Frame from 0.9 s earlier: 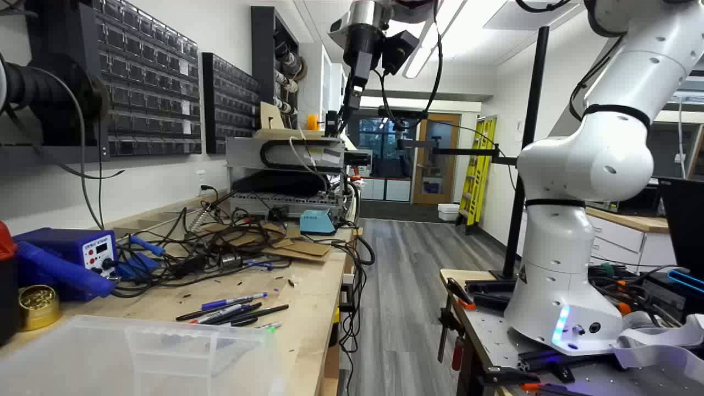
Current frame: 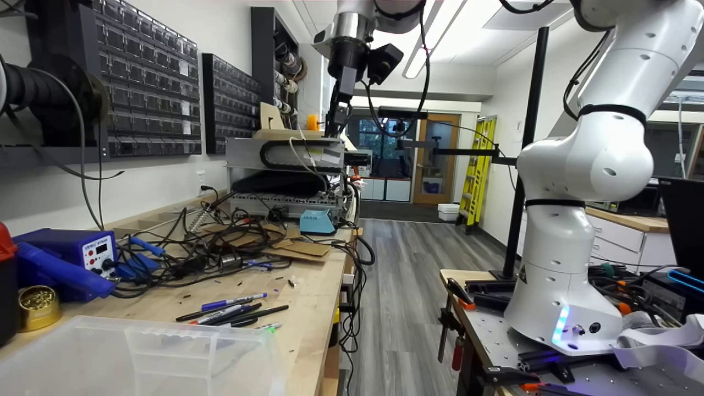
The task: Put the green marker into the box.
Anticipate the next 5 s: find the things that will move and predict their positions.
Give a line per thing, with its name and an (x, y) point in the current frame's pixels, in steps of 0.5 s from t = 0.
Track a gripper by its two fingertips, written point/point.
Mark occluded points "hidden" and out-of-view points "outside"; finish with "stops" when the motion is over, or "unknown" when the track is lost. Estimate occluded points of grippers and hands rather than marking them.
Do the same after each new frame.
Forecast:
gripper: (333, 132)/(339, 124) (291, 157)/(295, 157) (262, 192)/(266, 201) (245, 231)/(252, 245) (231, 246)/(248, 261) (234, 255)/(257, 271) (233, 258)/(258, 274) (225, 268)/(253, 288) (226, 295)/(258, 316) (227, 324)/(262, 346) (232, 339)/(267, 361)

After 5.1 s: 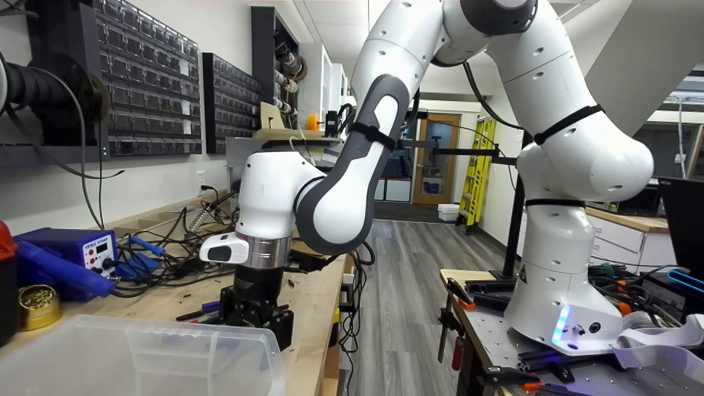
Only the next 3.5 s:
green marker: (244, 337) (244, 335) (244, 333) (235, 311) (219, 277) (199, 275) hidden hidden
gripper: (234, 345)/(265, 364) (237, 349)/(250, 358) (240, 349)/(244, 352) (230, 315)/(234, 319) (212, 273)/(214, 277) (194, 271)/(194, 277) (160, 323)/(156, 331) (131, 352)/(111, 384)

